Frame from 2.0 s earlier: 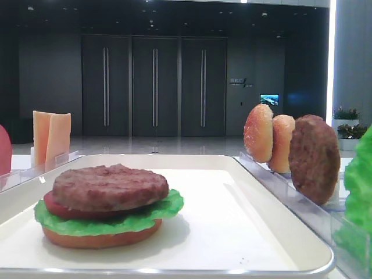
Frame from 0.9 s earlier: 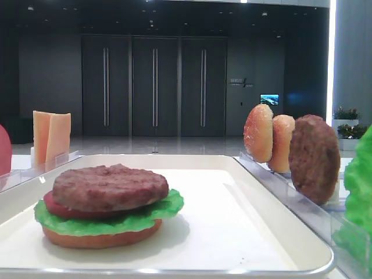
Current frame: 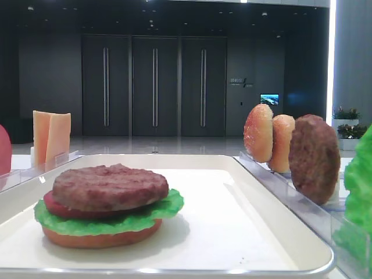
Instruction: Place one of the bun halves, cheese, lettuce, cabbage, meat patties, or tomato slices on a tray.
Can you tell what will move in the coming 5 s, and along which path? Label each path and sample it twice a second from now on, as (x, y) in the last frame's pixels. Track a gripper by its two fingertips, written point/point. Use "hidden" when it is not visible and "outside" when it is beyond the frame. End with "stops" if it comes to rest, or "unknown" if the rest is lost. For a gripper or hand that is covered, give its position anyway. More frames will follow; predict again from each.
black robot gripper: outside outside outside outside (6, 80)/(0, 80) (66, 77)/(40, 77) (78, 82)/(53, 83) (75, 113)/(50, 114) (71, 124)/(44, 122) (74, 124)/(48, 122) (76, 125)/(51, 123)

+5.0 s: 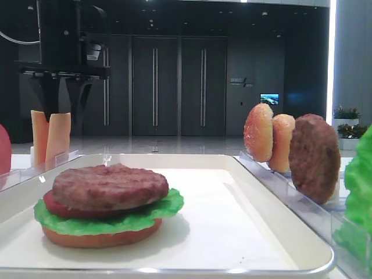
orange cheese slice: (58, 140) (58, 140) (59, 134) (75, 106) (70, 58) (34, 46) (13, 51) (69, 42) (116, 30) (91, 48) (87, 70)
black robot gripper: (77, 124)/(51, 123) (70, 134)/(54, 132) (65, 130)/(58, 128) (79, 100)/(74, 99) (75, 51)/(69, 51) outside outside (94, 22)/(86, 29) (112, 10)/(104, 17) (93, 29)/(84, 37) (88, 48)/(80, 57)

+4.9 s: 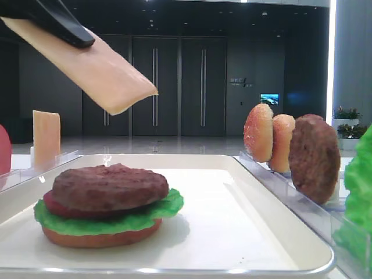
orange cheese slice: (88, 66) (83, 84) (83, 102) (84, 121) (84, 136) (81, 140) (78, 143) (80, 141) (83, 136) (87, 132) (100, 118)
black robot gripper: (89, 44)/(81, 52) (86, 62)/(77, 70) (85, 81)/(77, 89) (86, 100)/(78, 109) (86, 116)/(77, 124) (84, 118)/(75, 126) (82, 120)/(73, 128) (84, 117)/(75, 125) (87, 113)/(78, 121) (90, 109)/(81, 117) (101, 96)/(92, 105)

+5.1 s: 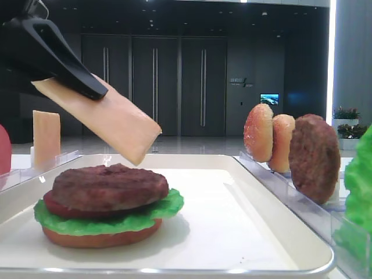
orange cheese slice: (102, 116) (107, 128) (108, 139) (107, 145) (102, 152) (100, 155) (95, 162) (93, 168) (93, 173) stops
black robot gripper: (102, 95)/(94, 103) (108, 107)/(99, 116) (109, 118)/(100, 127) (109, 123)/(100, 132) (104, 130)/(94, 139) (105, 128)/(86, 145) (100, 128)/(67, 151) (87, 131)/(53, 153) (78, 122)/(48, 145) (50, 88)/(21, 103) outside

